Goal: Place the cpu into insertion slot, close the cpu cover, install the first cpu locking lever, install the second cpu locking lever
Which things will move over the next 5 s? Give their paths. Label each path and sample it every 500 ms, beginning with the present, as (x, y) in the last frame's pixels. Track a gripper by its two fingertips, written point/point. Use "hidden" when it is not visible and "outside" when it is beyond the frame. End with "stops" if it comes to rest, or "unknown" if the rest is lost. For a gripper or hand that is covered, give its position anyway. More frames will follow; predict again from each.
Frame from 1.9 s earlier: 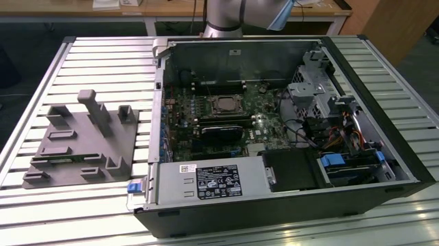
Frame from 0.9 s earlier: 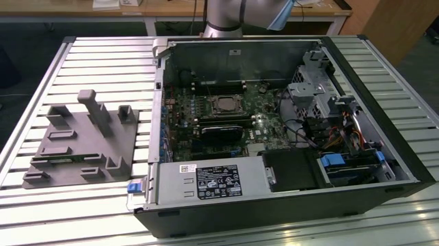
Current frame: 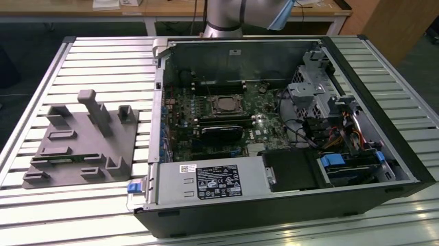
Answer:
gripper: outside outside outside outside outside outside outside (255, 2)/(255, 2) (255, 10)/(254, 10) (254, 18)/(254, 18) (254, 25)/(253, 25)

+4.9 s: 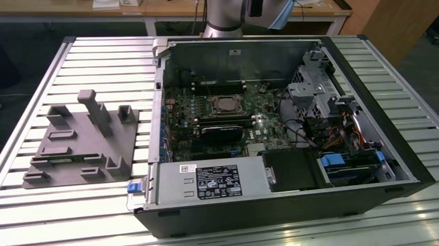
gripper: (254, 24)/(253, 24) (253, 31)/(253, 31) (253, 38)/(253, 38) (253, 43)/(252, 43) (252, 44)/(252, 44) (251, 48)/(251, 48) (249, 50)/(249, 50) (248, 54)/(247, 54) (247, 59)/(246, 59) (246, 62)/(245, 62) (245, 66)/(244, 66)

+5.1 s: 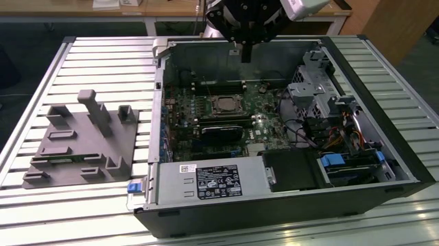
gripper: (245, 66)/(244, 66) (244, 70)/(243, 70) (243, 72)/(242, 72) (242, 75)/(242, 75) (241, 77)/(241, 77) (240, 79)/(240, 79) (239, 80)/(238, 80) (238, 81)/(237, 81) (237, 82)/(236, 82) stops

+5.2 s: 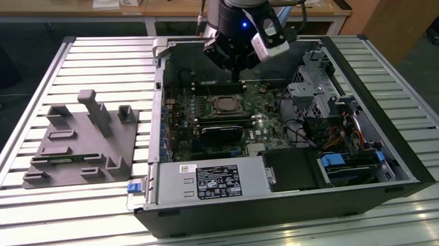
gripper: (234, 85)/(234, 85) (234, 86)/(233, 86) (233, 87)/(233, 87) (232, 89)/(232, 89) (232, 91)/(232, 91) (231, 94)/(231, 94) stops

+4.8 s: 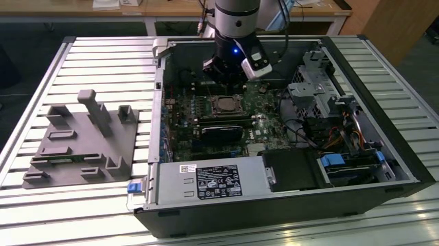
gripper: (229, 96)/(229, 96) (228, 96)/(228, 96) (222, 97)/(222, 97) (216, 98)/(216, 98) (211, 98)/(211, 98) (207, 96)/(206, 96) (205, 93)/(204, 93) (202, 91)/(202, 91) (200, 88)/(200, 88) (200, 85)/(200, 85) (203, 85)/(202, 85)

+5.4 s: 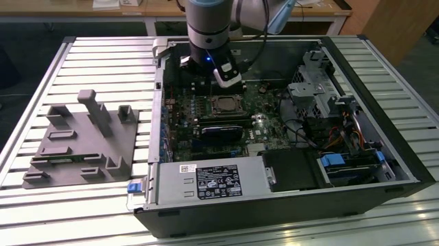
metal cpu locking lever: (211, 87) (215, 88) (219, 89) (223, 90) stops
gripper: (208, 85)/(208, 85) (216, 85)/(216, 85) (222, 85)/(221, 85) (222, 85)/(222, 85) (223, 88)/(223, 88) (223, 89)/(223, 89) (224, 89)/(224, 89) (226, 89)/(226, 89) (226, 90)/(226, 90) stops

